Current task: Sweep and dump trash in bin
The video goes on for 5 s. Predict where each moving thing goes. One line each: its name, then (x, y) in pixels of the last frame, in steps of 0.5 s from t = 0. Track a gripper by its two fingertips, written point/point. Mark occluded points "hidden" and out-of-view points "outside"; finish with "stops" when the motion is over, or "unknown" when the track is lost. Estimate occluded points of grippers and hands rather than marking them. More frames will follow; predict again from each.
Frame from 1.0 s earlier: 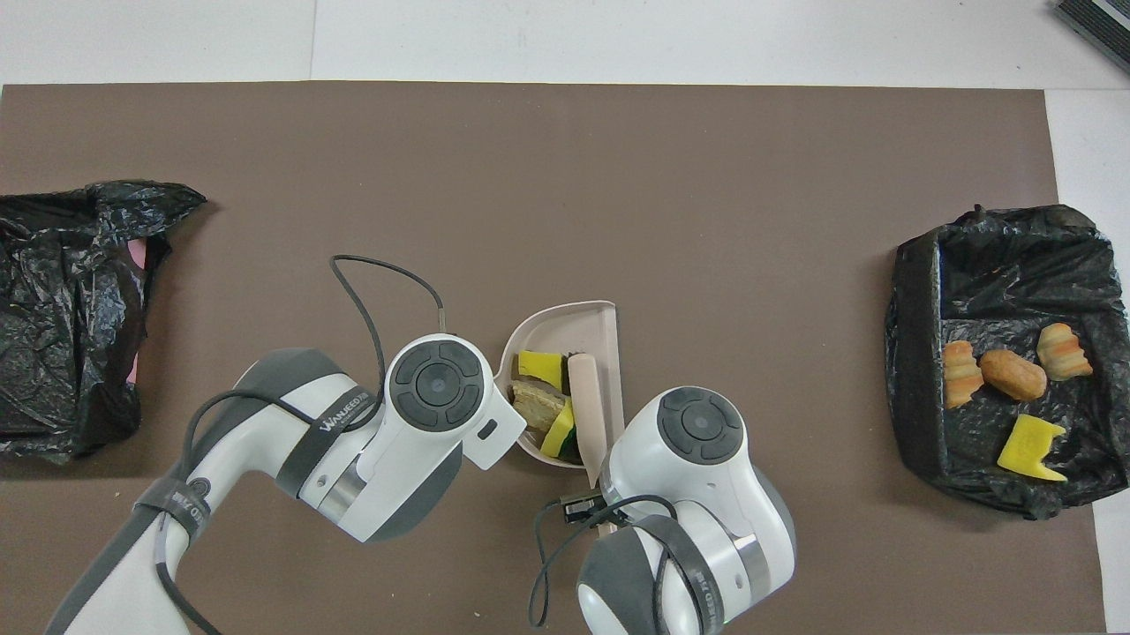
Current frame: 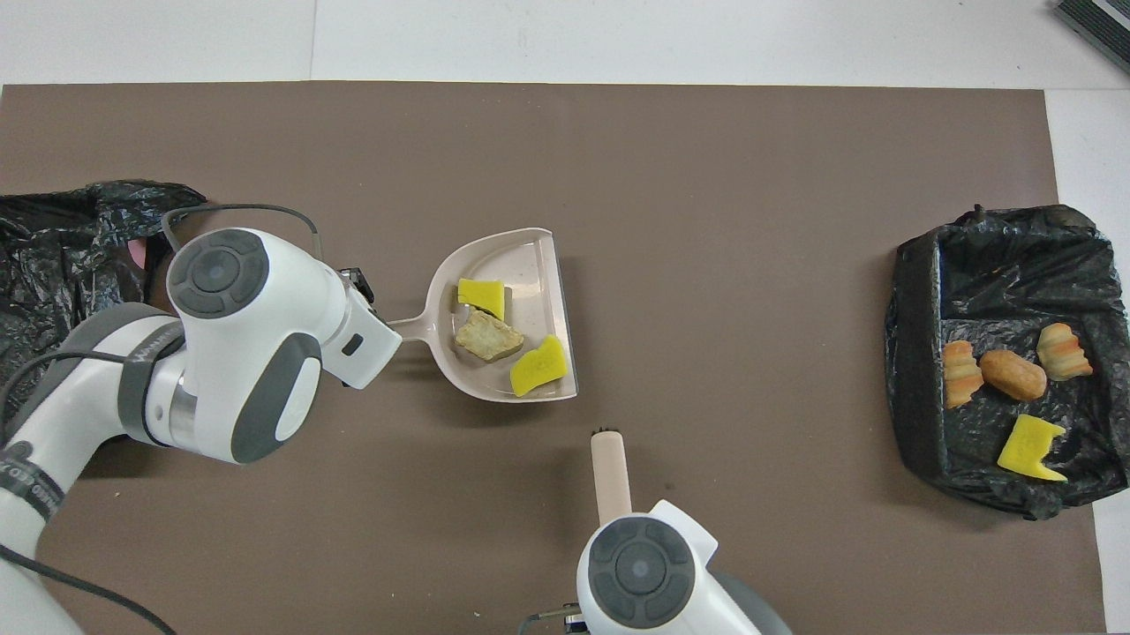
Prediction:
beige dustpan: (487, 317) (395, 274) (275, 255) (107, 280) (7, 300) (4, 291) hidden hidden hidden (241, 245) (393, 256)
beige hand brush: (618, 527) (598, 551) (593, 546) stops
small yellow sponge piece: (482, 296) (391, 250) (277, 228) (118, 252) (2, 275) (2, 265) (18, 267) (18, 265) hidden hidden hidden
long yellow sponge piece: (539, 367) (445, 328) (328, 313) (156, 338) (28, 349) (18, 348) (22, 353) (23, 355) (23, 355) hidden hidden
tan stone-like chunk: (487, 335) (394, 295) (277, 277) (111, 299) (3, 317) (2, 314) (7, 311) (2, 317) hidden hidden hidden
robot's left gripper: (379, 346)/(377, 323) (268, 300)/(267, 274) (138, 280)/(138, 253) outside outside outside outside outside outside (185, 359)/(156, 349) (383, 362)/(355, 360)
robot's right gripper: (640, 617)/(619, 619) (613, 625)/(594, 626) (609, 616)/(591, 618) (628, 578)/(563, 583) (665, 462)/(595, 459) (786, 358)/(713, 347) (919, 311)/(834, 300) (1103, 308)/(998, 298) outside/(1085, 304) outside/(1072, 320) outside/(1070, 322)

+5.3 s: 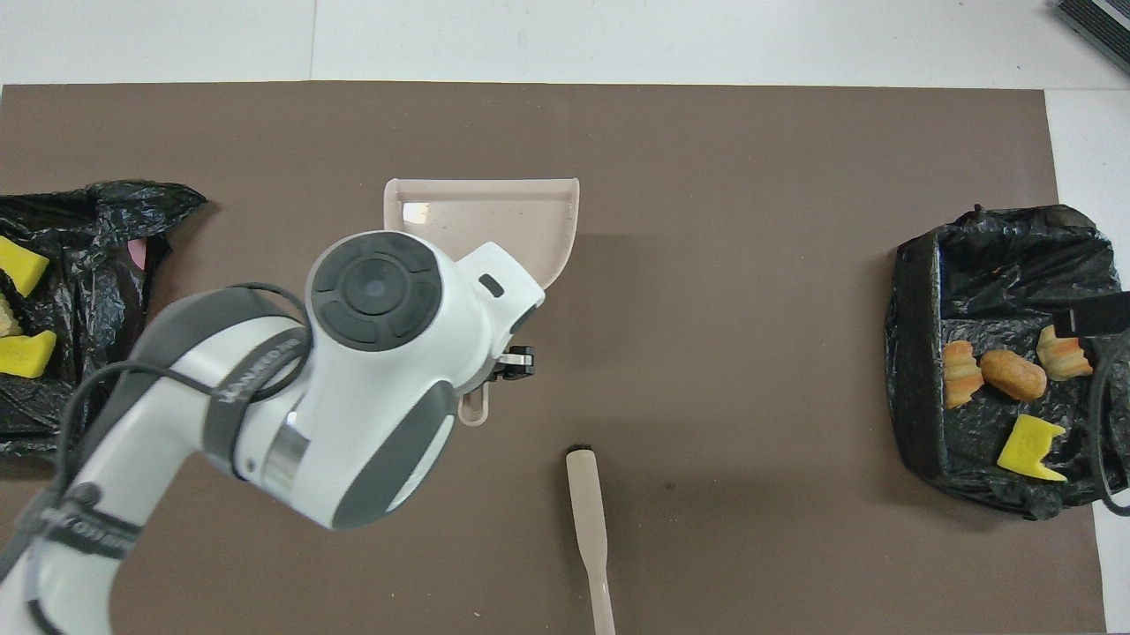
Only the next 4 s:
beige dustpan: (480, 263) (552, 276) (563, 288) stops
robot's left gripper: (488, 369)/(462, 369) (576, 374)/(555, 375) (589, 344)/(526, 350) (494, 264)/(425, 281) (345, 240)/(269, 250) (200, 253)/(119, 251) (142, 293)/(49, 287) (122, 306)/(25, 299) (114, 318)/(16, 311)

